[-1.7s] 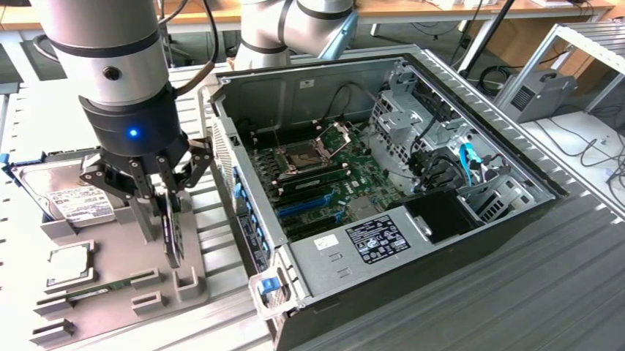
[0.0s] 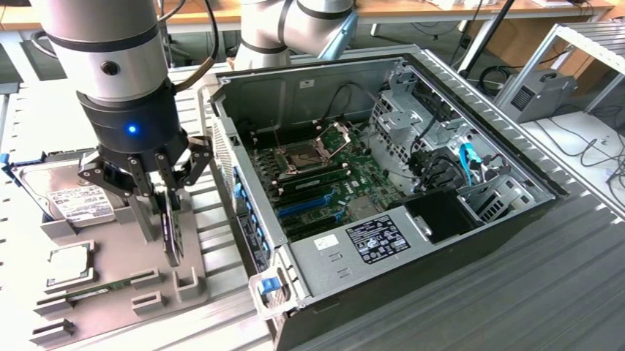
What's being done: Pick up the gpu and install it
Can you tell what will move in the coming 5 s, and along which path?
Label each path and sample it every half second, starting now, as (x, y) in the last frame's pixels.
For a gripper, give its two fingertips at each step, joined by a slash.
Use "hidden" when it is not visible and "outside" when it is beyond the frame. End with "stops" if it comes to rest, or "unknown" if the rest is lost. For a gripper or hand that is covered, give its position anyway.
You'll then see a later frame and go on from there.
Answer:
graphics card: (173, 226) (172, 224) (171, 222) (170, 220) (169, 218) (169, 216) (168, 214) (167, 213) stops
gripper: (175, 205)/(161, 208) (175, 205)/(161, 208) (174, 204)/(161, 207) (173, 200)/(159, 203) (172, 195)/(157, 198) (170, 191)/(156, 194) stops

